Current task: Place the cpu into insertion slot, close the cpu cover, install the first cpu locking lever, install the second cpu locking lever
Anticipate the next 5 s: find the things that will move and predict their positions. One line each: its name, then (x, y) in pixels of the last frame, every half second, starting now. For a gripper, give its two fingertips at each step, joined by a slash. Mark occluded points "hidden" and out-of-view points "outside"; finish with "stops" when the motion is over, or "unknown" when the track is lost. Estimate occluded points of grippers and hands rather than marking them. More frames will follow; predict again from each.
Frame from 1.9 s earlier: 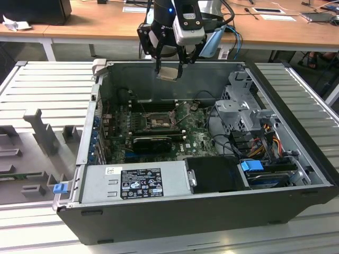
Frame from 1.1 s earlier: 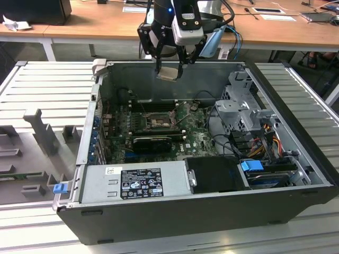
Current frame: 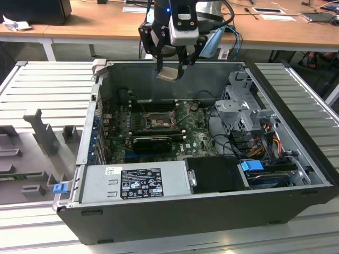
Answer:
silver CPU chip: (168, 74) (168, 75) (168, 76) (168, 78) (168, 80) (168, 81) (168, 82) (167, 83) stops
gripper: (179, 77)/(161, 72) (179, 79)/(162, 73) (179, 80)/(162, 74) (179, 83)/(163, 76) (179, 85)/(163, 78) (178, 86)/(163, 79) (179, 87)/(164, 79) (176, 87)/(161, 80) stops

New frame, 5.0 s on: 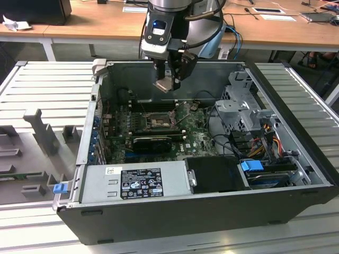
gripper: (175, 89)/(162, 81) (174, 90)/(163, 81) (174, 91)/(163, 81) (174, 91)/(164, 82) (174, 92)/(164, 82) (174, 92)/(165, 82) (174, 92)/(165, 82) (173, 93)/(166, 83) stops

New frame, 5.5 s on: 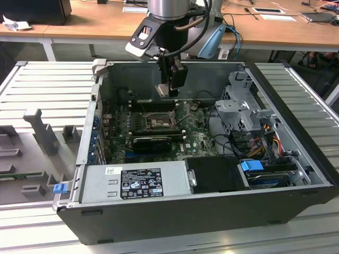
silver CPU chip: (166, 90) (166, 91) (166, 92) (166, 92) (166, 93) (166, 94) (165, 95) stops
gripper: (172, 96)/(166, 86) (172, 98)/(166, 87) (172, 98)/(166, 88) (172, 99)/(166, 88) (172, 99)/(166, 89) (172, 100)/(166, 89) (172, 101)/(166, 90) (172, 102)/(166, 91) stops

